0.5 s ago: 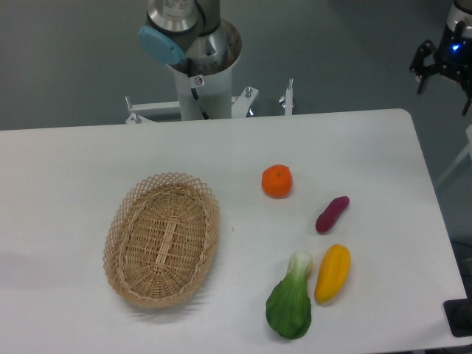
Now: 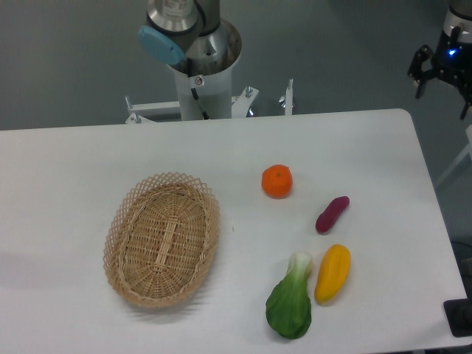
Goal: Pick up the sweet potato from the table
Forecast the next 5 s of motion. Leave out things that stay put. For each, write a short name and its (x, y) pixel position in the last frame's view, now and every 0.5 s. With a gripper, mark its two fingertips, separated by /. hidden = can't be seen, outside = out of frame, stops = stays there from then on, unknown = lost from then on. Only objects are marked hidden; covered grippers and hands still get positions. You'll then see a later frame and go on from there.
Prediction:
purple sweet potato: (332, 215) (332, 215) (332, 215) (332, 215) (332, 215) (332, 215) (332, 215) (332, 215) (330, 215) (336, 215) (345, 215)
gripper: (464, 114)/(421, 96) (456, 126)/(410, 112) (413, 177)/(369, 165) (375, 214)/(335, 201) (359, 220)/(322, 205) (346, 215)/(312, 199) (346, 222)/(311, 205) (344, 220)/(313, 205) (341, 219)/(319, 208) (340, 218)/(327, 211) (355, 221)/(340, 214)

